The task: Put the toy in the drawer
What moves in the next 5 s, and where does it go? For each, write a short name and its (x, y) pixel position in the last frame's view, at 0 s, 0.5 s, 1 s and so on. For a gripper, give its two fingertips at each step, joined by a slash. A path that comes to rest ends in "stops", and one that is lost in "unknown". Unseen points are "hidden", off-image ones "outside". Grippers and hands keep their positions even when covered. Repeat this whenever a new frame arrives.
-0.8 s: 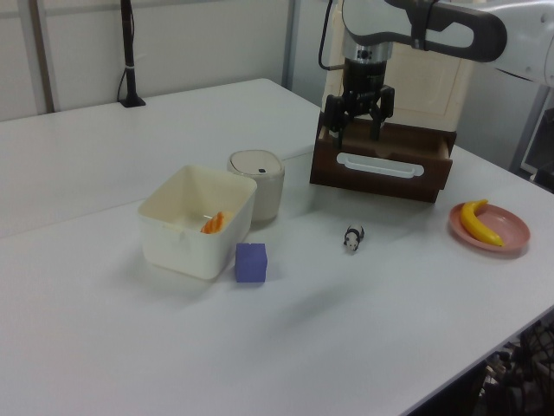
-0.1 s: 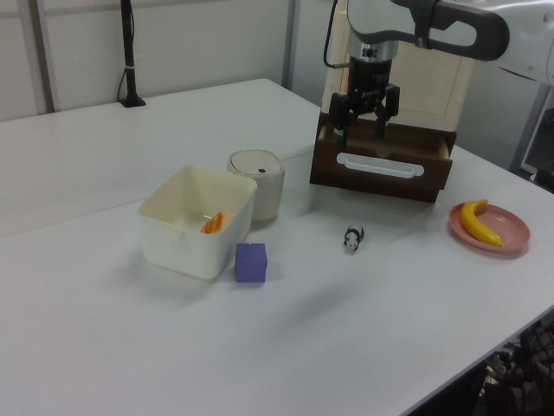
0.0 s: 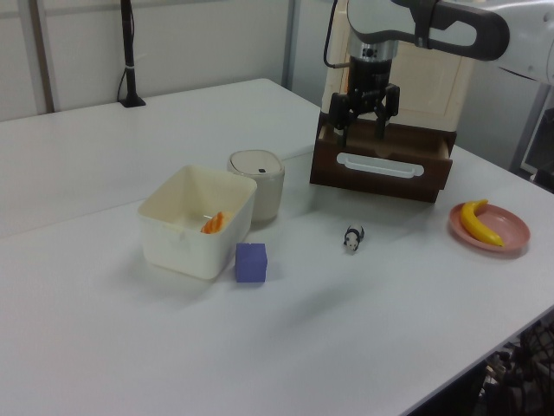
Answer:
black and white toy animal: (353, 237) (353, 237) (353, 237) (353, 237) (353, 237) (353, 237) (352, 218) (356, 169) (375, 126) (382, 146) (377, 148)
gripper: (378, 138)/(343, 146) (376, 137)/(341, 144) (370, 137)/(338, 144) (354, 175)/(322, 182) (367, 210)/(331, 211) (373, 229)/(339, 231) (364, 234)/(349, 236) (350, 163)/(334, 163) (385, 130)/(371, 127) (387, 151)/(369, 149) (371, 133)/(338, 129)

